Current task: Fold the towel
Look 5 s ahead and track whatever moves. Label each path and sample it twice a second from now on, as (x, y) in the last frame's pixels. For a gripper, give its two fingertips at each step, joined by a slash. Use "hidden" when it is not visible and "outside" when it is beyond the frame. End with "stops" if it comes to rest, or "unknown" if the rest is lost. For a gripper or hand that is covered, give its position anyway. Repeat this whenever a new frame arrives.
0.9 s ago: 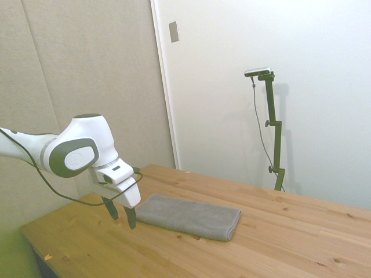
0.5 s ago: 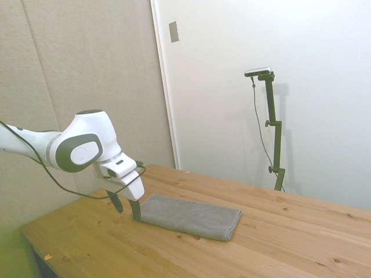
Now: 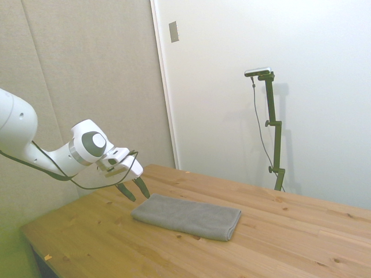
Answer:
gray towel: (188, 216) (188, 216) (188, 216) (188, 216) (188, 216) (188, 216) (188, 214) (196, 212) (213, 214) (224, 217) (231, 221)
gripper: (148, 196)/(135, 199) (138, 200)/(128, 206) (145, 201)/(136, 208) (149, 202)/(141, 209) (148, 204)/(141, 209) (147, 207)/(143, 209) (149, 197)/(149, 197) (177, 180)/(177, 180) (210, 185)/(210, 185) (232, 189)/(232, 189) (241, 189)/(237, 189)

